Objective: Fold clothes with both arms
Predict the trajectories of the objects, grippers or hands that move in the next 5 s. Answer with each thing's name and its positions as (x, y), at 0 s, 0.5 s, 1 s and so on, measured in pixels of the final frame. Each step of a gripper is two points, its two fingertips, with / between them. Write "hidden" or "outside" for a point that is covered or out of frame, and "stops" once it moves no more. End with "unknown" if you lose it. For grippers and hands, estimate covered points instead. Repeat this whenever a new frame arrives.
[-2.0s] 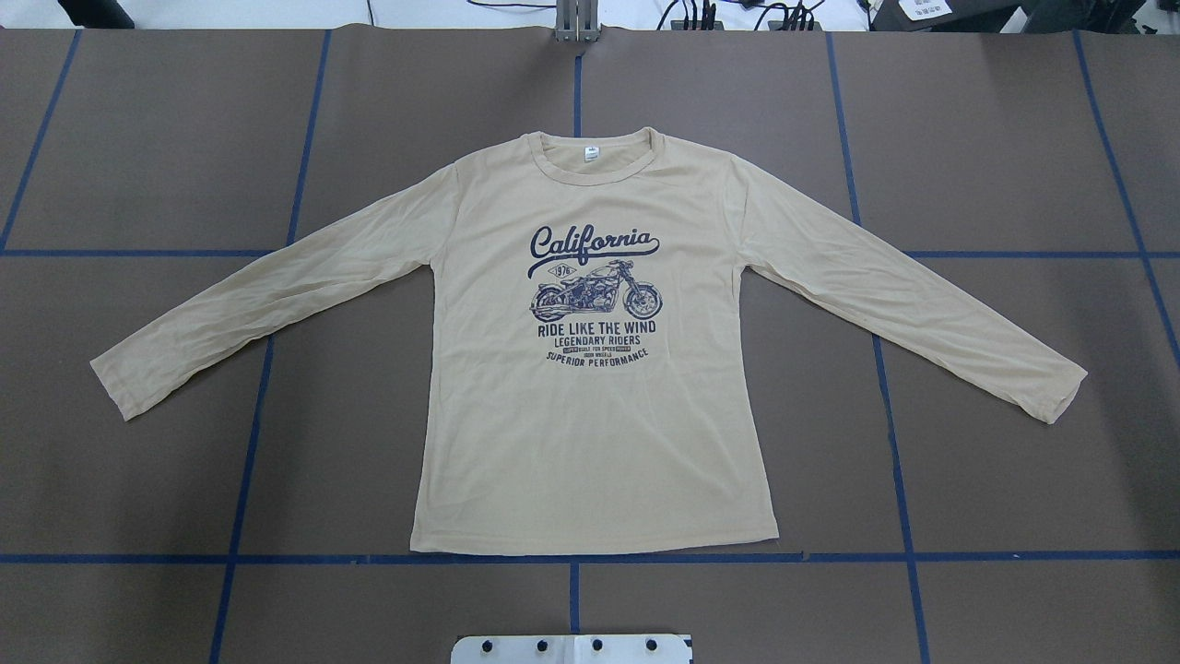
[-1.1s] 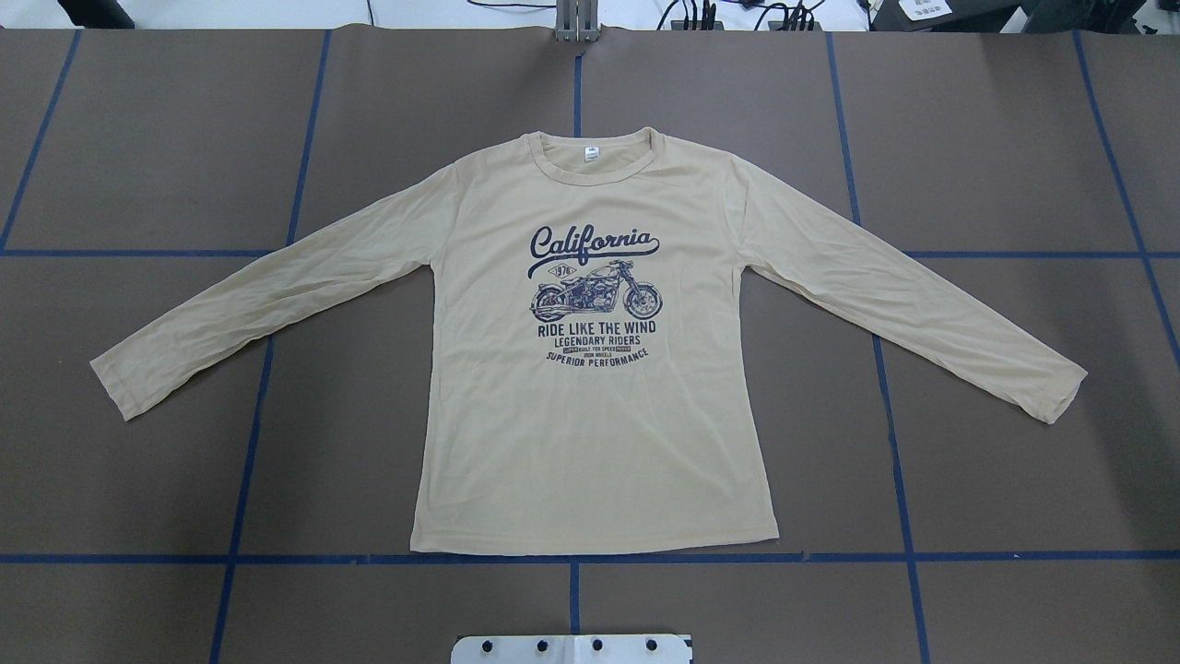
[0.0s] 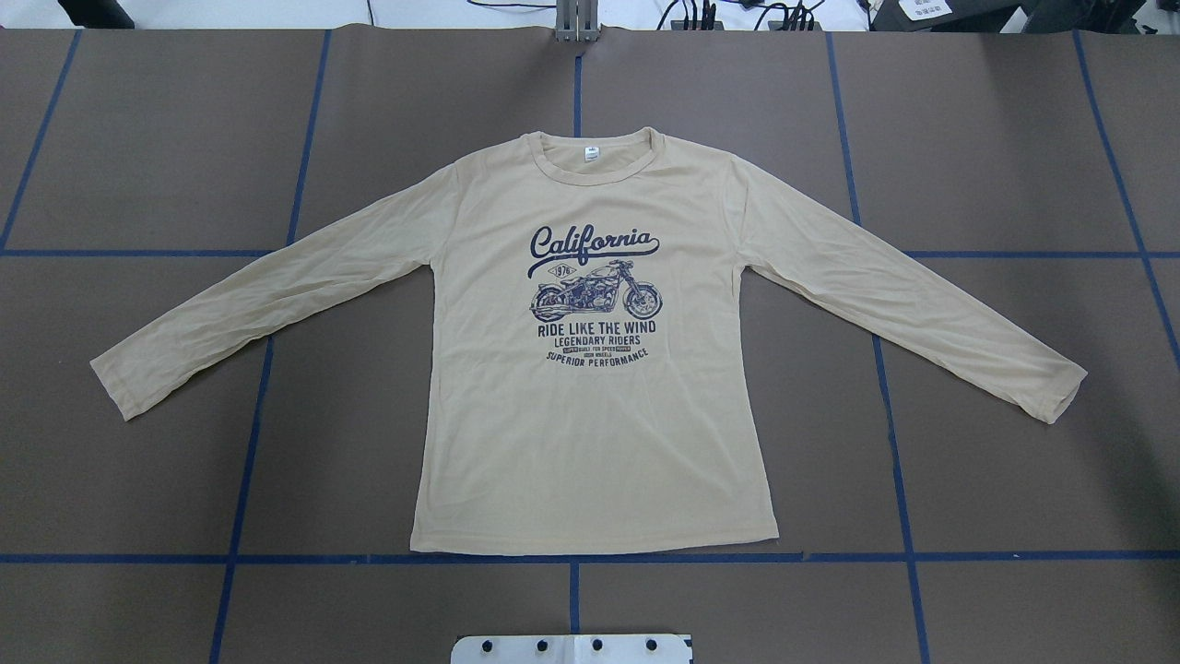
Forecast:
robot's right gripper: outside (1174, 210)/outside (1059, 261)/(1124, 262) (1036, 311)/(1090, 315) (1044, 351)/(1092, 352) (1043, 363)/(1089, 362) (1045, 365)/(1086, 364) (1052, 365)/(1078, 365) (1055, 360)/(1056, 360) (1025, 320)/(1026, 320) (933, 196)/(934, 197)

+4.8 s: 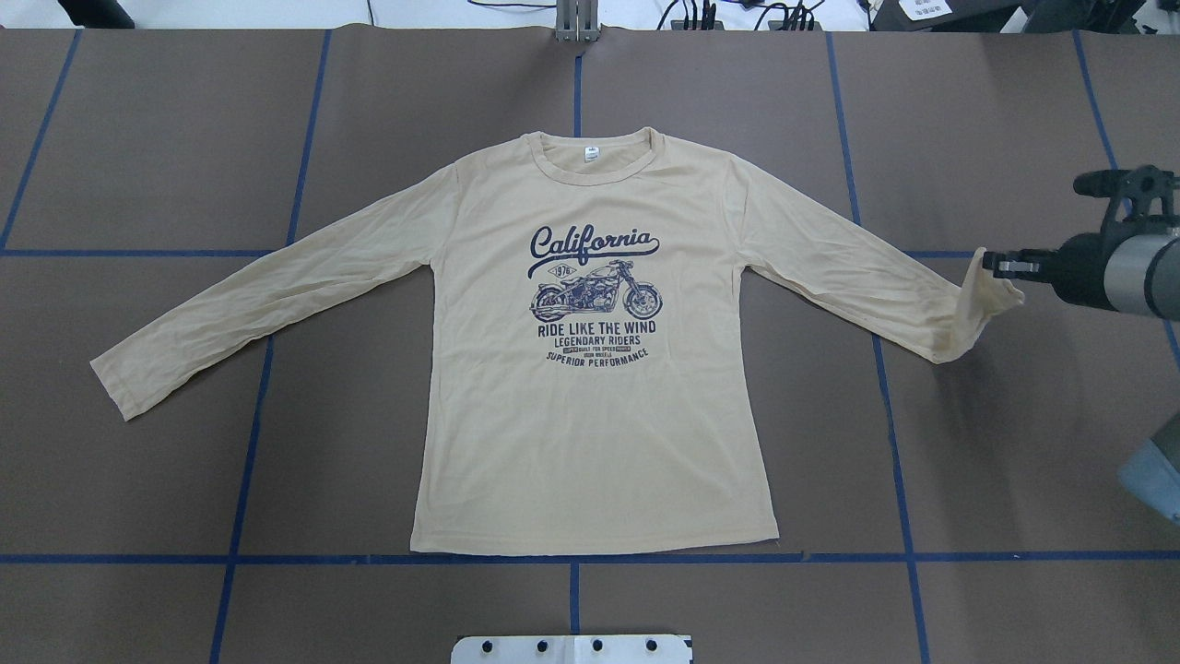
cream long-sleeve shirt: (583, 334) (568, 331) (555, 329) (552, 333) (548, 337) stops
robot's left gripper: outside outside outside outside outside outside outside outside outside/(53, 220) (33, 251)/(93, 277) (40, 296)/(98, 317)
robot's right gripper: (984, 258)/(985, 258) (870, 133)/(871, 134) (687, 60)/(688, 60) (531, 73)/(532, 73) (443, 124)/(444, 124) (391, 151)/(406, 154) (351, 117)/(416, 130) (468, 64)/(549, 71) (729, 81)/(813, 72) (986, 162)/(1068, 136) (1106, 232)/outside

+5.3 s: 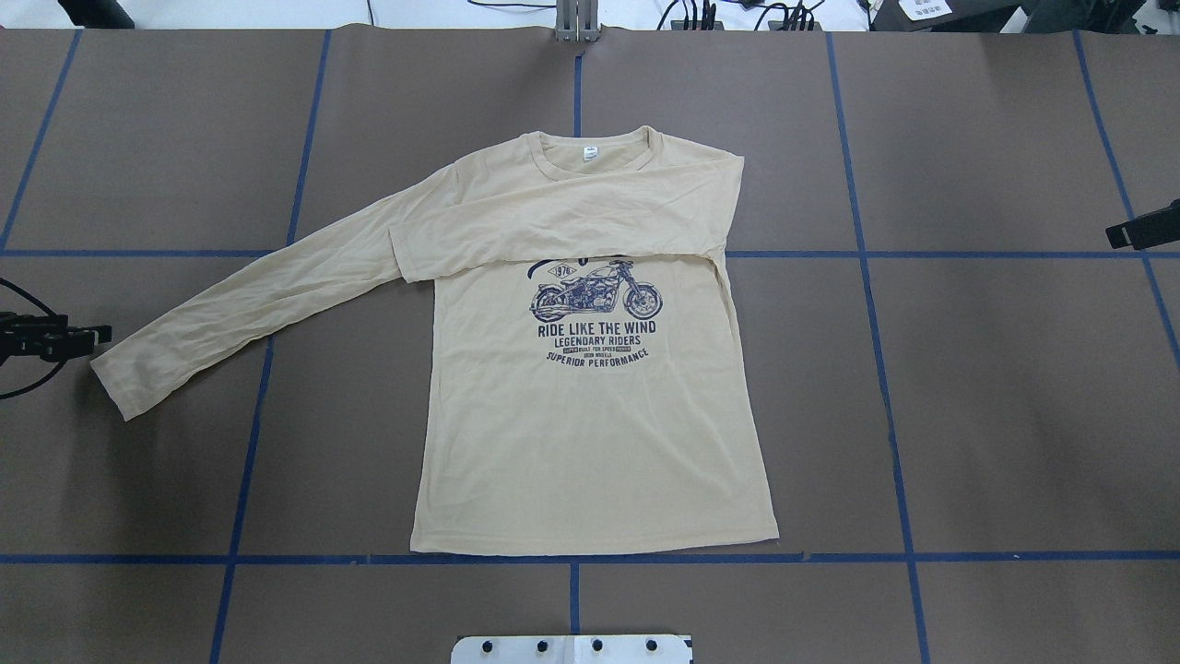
cream long-sleeve shirt: (544, 343) (544, 343) (544, 343) (544, 343) (544, 343) (544, 343) (544, 343) (546, 343) (561, 342) (577, 341) (586, 343)
robot's left gripper: (64, 320)/(110, 333) (85, 333)/(117, 341) (83, 346)/(114, 355) (94, 357)/(123, 365) (97, 361)/(123, 369) (94, 367)/(111, 373) (97, 372)/(97, 372) (115, 360)/(115, 360) (226, 274)/(226, 274) (404, 186)/(405, 186) (605, 138)/(606, 138)

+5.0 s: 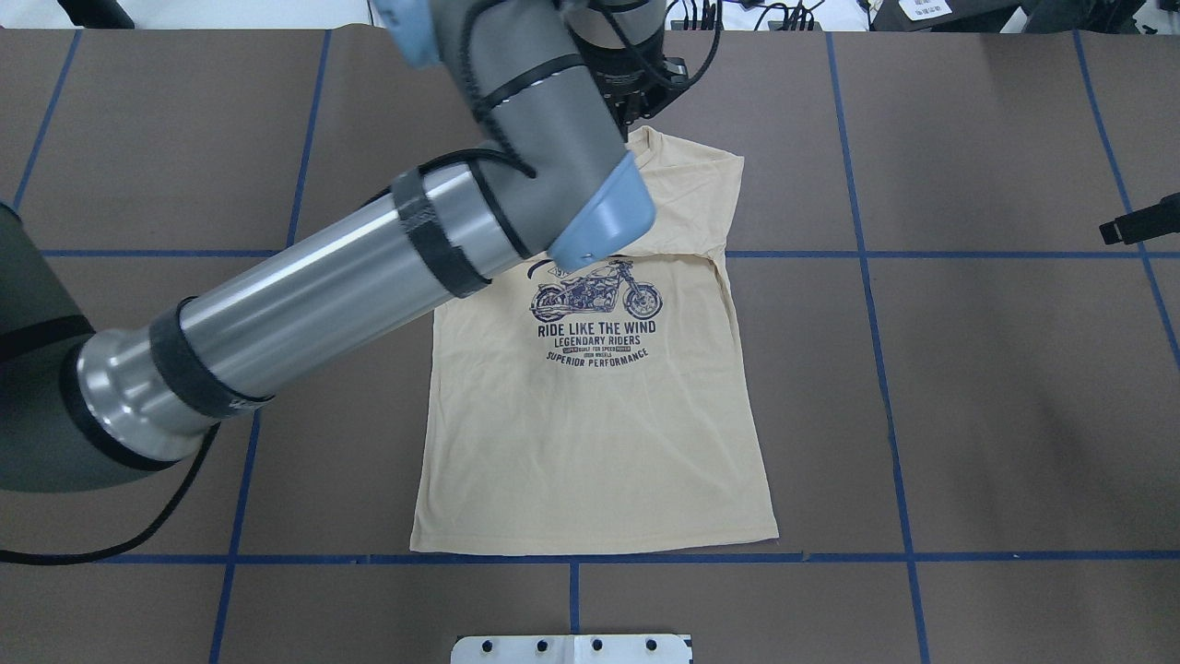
robot's left gripper: (615, 139)/(615, 139) (668, 167)/(671, 166) (703, 179)/(732, 163) (638, 207)/(711, 190) (463, 274)/(537, 276) (349, 342)/(421, 351) (344, 439)/(412, 445) (380, 519)/(448, 522) (399, 545)/(443, 547) stops
robot's right gripper: (1107, 234)/outside (1107, 234)/(1178, 209) (1106, 234)/(1178, 208) (1061, 230)/(1133, 212) (921, 277)/(992, 268) (811, 372)/(889, 371) (756, 431)/(837, 431) (745, 446)/(825, 445) stops

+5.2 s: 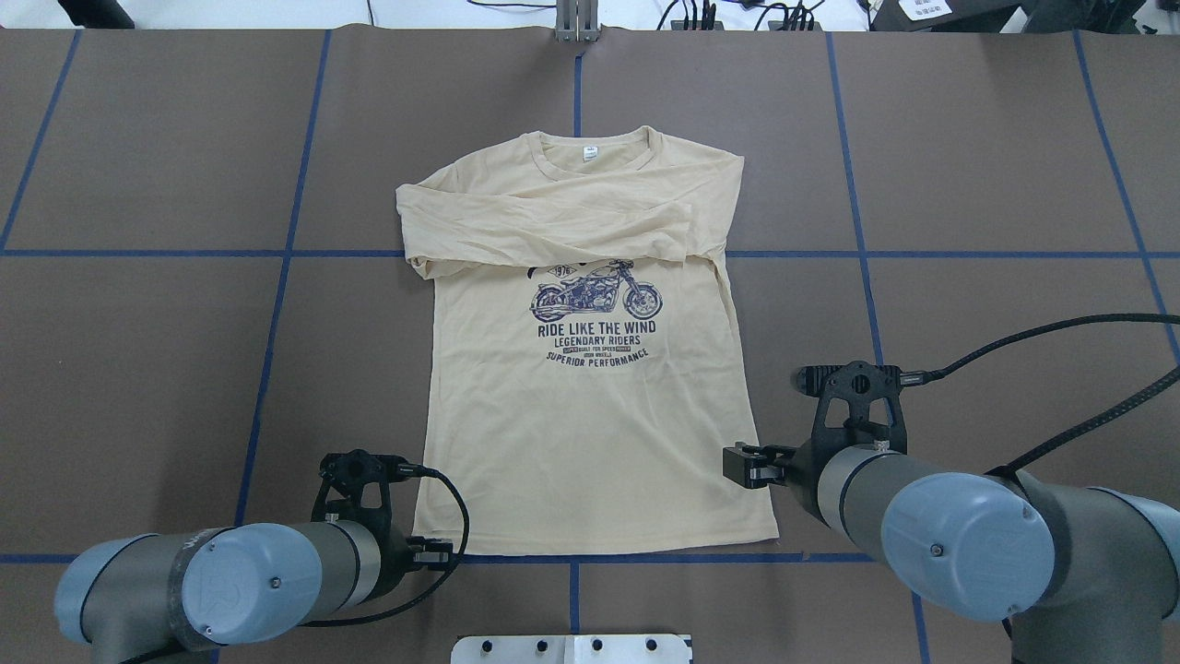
robot's left gripper: (408, 544)/(441, 546) (408, 540)/(438, 542) (417, 541)/(435, 542) (429, 538)/(430, 539) (430, 536)/(432, 536) (432, 536)/(433, 536) (431, 531)/(432, 531) stops
robot's right gripper: (739, 453)/(818, 450) (737, 454)/(816, 451) (738, 455)/(817, 452) (741, 456)/(820, 454) (756, 461)/(831, 458) (765, 483)/(835, 480) (756, 507)/(805, 507) (742, 520)/(786, 519) (742, 525)/(782, 524) stops

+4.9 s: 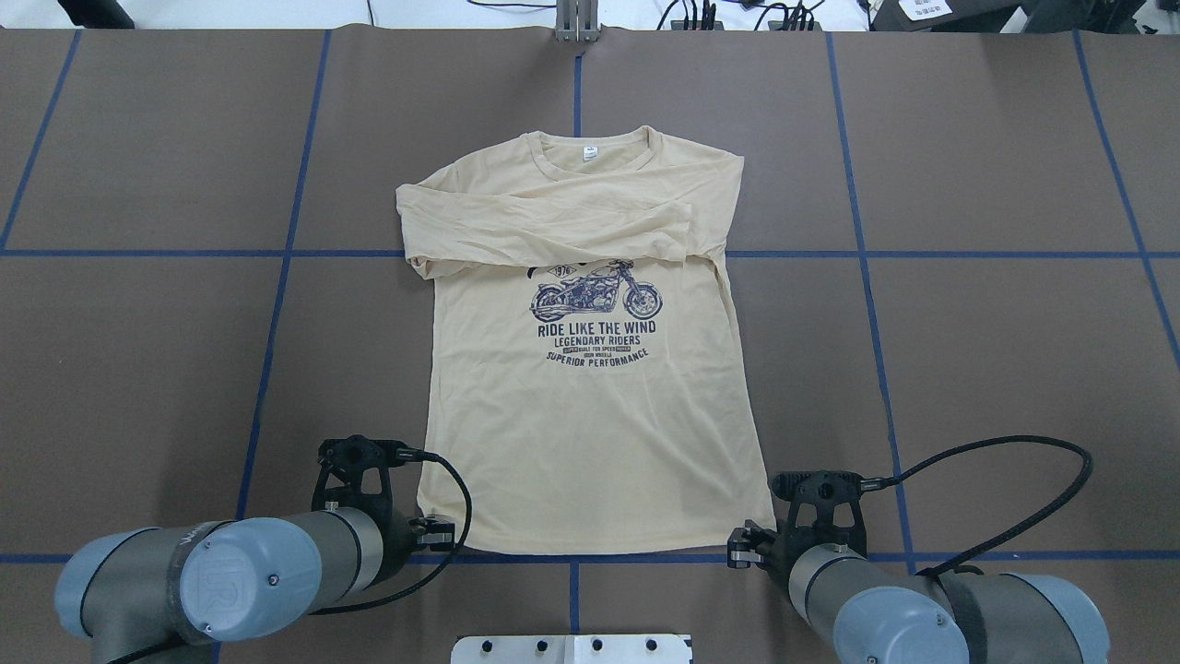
cream long-sleeve shirt: (588, 345) (588, 345) (588, 352) (583, 425) (578, 482) (574, 445) (573, 395) (573, 378) stops
robot's left gripper: (430, 524)/(431, 524) (430, 524)/(431, 524) (432, 521)/(433, 521) (395, 580)/(397, 580) outside (418, 525)/(420, 525) (400, 380)/(401, 379) (399, 313)/(401, 312) (424, 297)/(426, 296) (419, 288)/(430, 287) (385, 299)/(448, 299)
robot's right gripper: (748, 529)/(776, 529) (754, 527)/(756, 527) (745, 510)/(747, 510) (756, 571)/(758, 571) outside (719, 505)/(721, 505) (727, 345)/(728, 346) (739, 283)/(741, 284) (719, 280)/(720, 281) (716, 270)/(726, 271) (712, 237)/(771, 240)

